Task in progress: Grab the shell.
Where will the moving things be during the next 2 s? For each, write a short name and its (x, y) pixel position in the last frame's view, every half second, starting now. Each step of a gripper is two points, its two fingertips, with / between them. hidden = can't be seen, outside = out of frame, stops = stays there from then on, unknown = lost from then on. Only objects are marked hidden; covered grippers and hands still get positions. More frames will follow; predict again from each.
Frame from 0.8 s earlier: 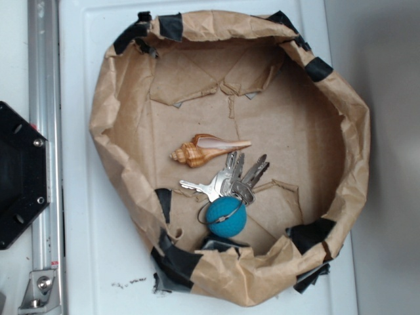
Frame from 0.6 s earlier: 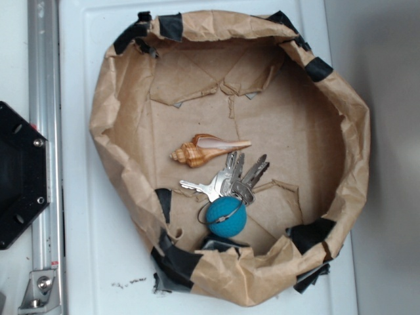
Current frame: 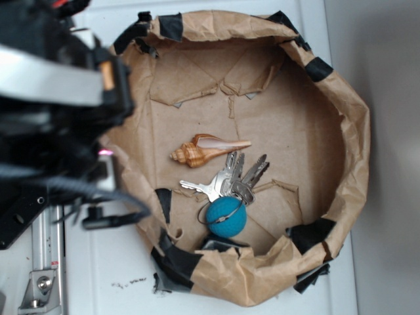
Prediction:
orange spiral seashell: (205, 150) (205, 150) (209, 149) (214, 144) (220, 126)
bunch of silver keys: (228, 182) (229, 182) (234, 180) (245, 175) (255, 170)
blue ball: (226, 217) (226, 216) (229, 216) (235, 214) (237, 215)
black robot gripper: (89, 108)/(85, 156) (184, 113)/(180, 153) (190, 128)/(186, 166) (202, 132)/(199, 164) (212, 117)/(211, 145)

